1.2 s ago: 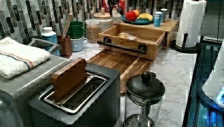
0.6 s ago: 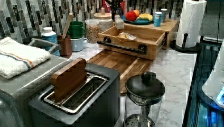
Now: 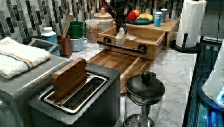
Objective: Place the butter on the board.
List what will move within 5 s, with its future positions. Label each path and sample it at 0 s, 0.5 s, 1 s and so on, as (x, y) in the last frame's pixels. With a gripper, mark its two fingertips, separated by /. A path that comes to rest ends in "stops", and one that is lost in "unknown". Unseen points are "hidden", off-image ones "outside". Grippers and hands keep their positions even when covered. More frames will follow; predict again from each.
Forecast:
pale butter stick: (120, 36) (127, 52) (125, 63) (117, 65) (122, 75) stops
black robot gripper: (117, 32)/(126, 33) (123, 48)/(131, 48) (122, 59)/(131, 59) (115, 61)/(124, 62) (118, 70)/(126, 72) (110, 67)/(129, 68) (108, 67)/(129, 68) (108, 66)/(129, 68) stops

